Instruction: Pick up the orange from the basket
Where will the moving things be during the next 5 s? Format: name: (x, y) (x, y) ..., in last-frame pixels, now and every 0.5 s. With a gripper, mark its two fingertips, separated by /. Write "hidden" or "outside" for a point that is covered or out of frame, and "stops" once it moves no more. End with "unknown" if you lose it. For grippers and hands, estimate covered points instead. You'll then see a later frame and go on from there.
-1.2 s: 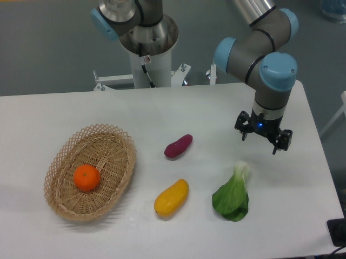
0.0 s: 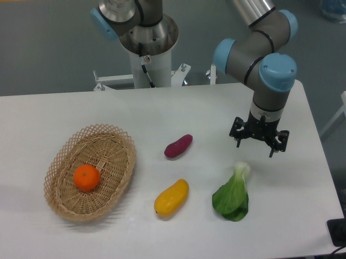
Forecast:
orange: (86, 178) (86, 178) (86, 178) (86, 178) (86, 178) (86, 178) (86, 178) (86, 179) (97, 177) (133, 172) (181, 164)
gripper: (270, 154)/(240, 146) (261, 160)/(231, 151) (243, 168)/(212, 162) (181, 181)/(149, 174) (126, 185)/(96, 175) (104, 184)/(77, 171) (99, 184)/(72, 172) (99, 183)/(76, 174) (98, 182)/(84, 177) (136, 174)/(121, 171) (197, 167)/(181, 163)

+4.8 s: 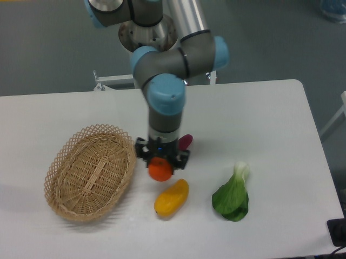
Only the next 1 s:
orange: (161, 169) (206, 158) (251, 147)
gripper: (169, 171)/(154, 167) (234, 159)/(219, 155) (266, 148)/(249, 142)

